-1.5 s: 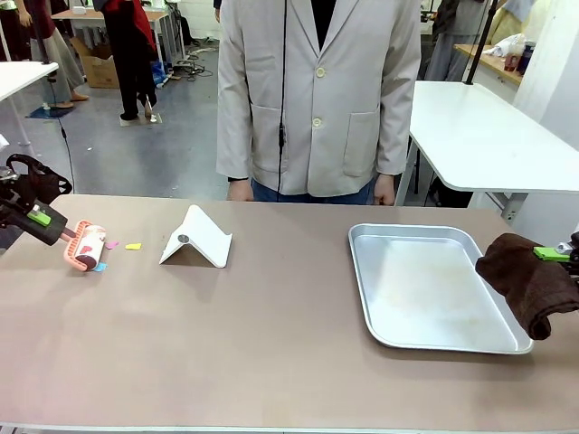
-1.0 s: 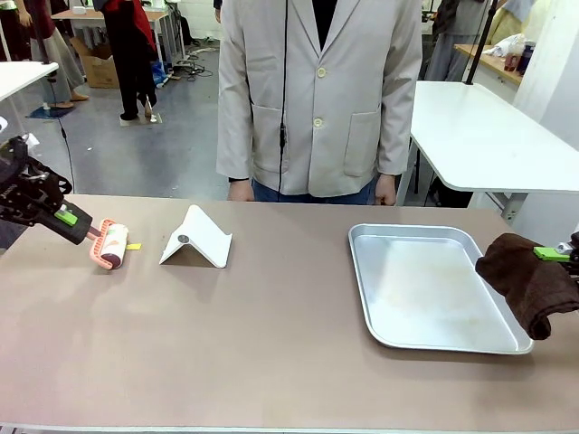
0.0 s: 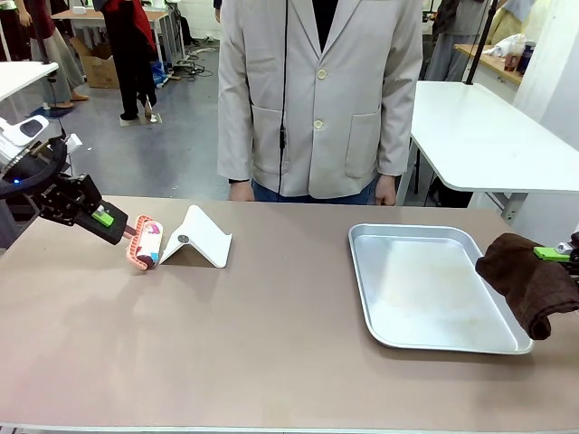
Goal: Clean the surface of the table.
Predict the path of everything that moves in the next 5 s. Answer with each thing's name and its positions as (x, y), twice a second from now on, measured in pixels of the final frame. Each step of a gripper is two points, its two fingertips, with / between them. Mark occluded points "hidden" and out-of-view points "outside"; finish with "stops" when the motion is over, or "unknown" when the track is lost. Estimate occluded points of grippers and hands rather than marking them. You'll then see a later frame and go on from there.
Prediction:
lint roller with black handle: (124, 234) (87, 227) (51, 221) (21, 216) (16, 218) (20, 222) (52, 228) (66, 232) (81, 231) (102, 231) (118, 230)
blue paper scrap: (155, 258) (119, 246) (83, 235) (53, 226) (49, 228) (55, 231) (87, 246) (103, 254) (111, 262) hidden (138, 243)
pink paper scrap: (155, 229) (118, 218) (82, 208) (52, 200) (48, 203) (52, 206) (86, 220) (101, 228) hidden hidden (138, 225)
robot's left gripper: (110, 225)/(104, 229) (83, 215)/(78, 221) (16, 193)/(14, 202) outside outside outside (27, 219)/(23, 226) (44, 224)/(40, 230) (63, 223)/(58, 229) (86, 224)/(81, 230) (103, 225)/(97, 230)

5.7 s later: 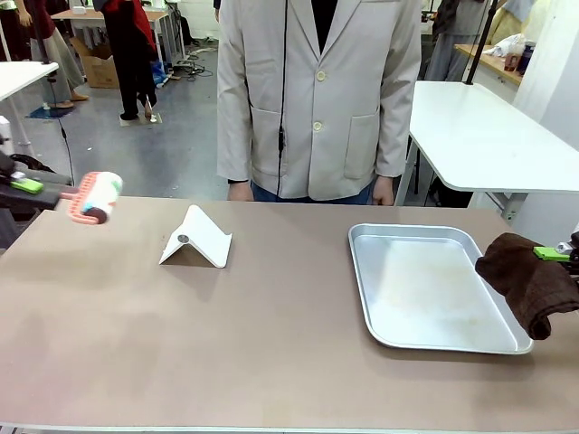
lint roller with black handle: (65, 196) (4, 207) (1, 214) (1, 214) (1, 214) (1, 213) (20, 204) (88, 177) (145, 175) (179, 195) (205, 212)
brown towel: (528, 282) (528, 282) (528, 282) (528, 282) (528, 282) (526, 282) (472, 260) (386, 249) (339, 256) (318, 264) (302, 271)
blue paper scrap: (88, 207) (14, 217) (8, 225) (8, 225) (8, 225) (9, 222) (35, 217) (113, 196) (173, 195) (202, 214) (226, 230)
pink paper scrap: hidden hidden hidden hidden hidden hidden (62, 184) (119, 167) (175, 169) (203, 191) (226, 209)
robot's left gripper: (34, 190)/(36, 199) outside outside outside outside outside outside (57, 168)/(57, 176) (171, 168)/(166, 176) (187, 192)/(181, 199) (194, 200)/(188, 206)
robot's right gripper: (532, 261)/(535, 255) (532, 261)/(535, 254) (532, 261)/(535, 254) (532, 261)/(535, 254) (532, 261)/(535, 254) (532, 261)/(535, 255) (481, 241)/(483, 235) (377, 231)/(377, 226) (302, 233)/(300, 228) (294, 251)/(292, 247) (301, 253)/(299, 249)

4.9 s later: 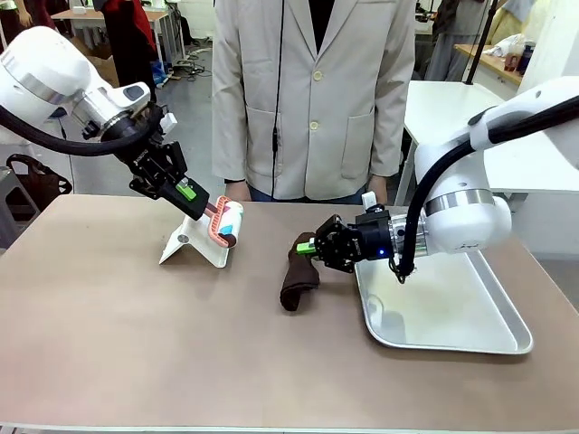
lint roller with black handle: (205, 212) (203, 214) (200, 217) (201, 221) (202, 225) stops
blue paper scrap: (226, 230) (223, 233) (219, 237) (221, 242) (221, 246) (222, 248) stops
pink paper scrap: (226, 209) (223, 212) (219, 215) (219, 219) (220, 224) stops
robot's left gripper: (194, 199)/(188, 205) (193, 201)/(187, 206) (188, 210)/(181, 215) (192, 211)/(185, 216) (193, 218)/(186, 222) (195, 219)/(188, 223) (197, 216)/(181, 225) (192, 205)/(162, 221) (138, 194)/(113, 219) (52, 189)/(57, 228) (20, 164)/(47, 209)
robot's right gripper: (299, 254)/(297, 250) (300, 255)/(299, 251) (300, 250)/(299, 246) (291, 258)/(289, 255) (292, 258)/(290, 254) (293, 259)/(291, 255) (295, 263)/(289, 251) (308, 268)/(289, 245) (336, 254)/(314, 227) (405, 252)/(401, 209) (490, 233)/(505, 186)

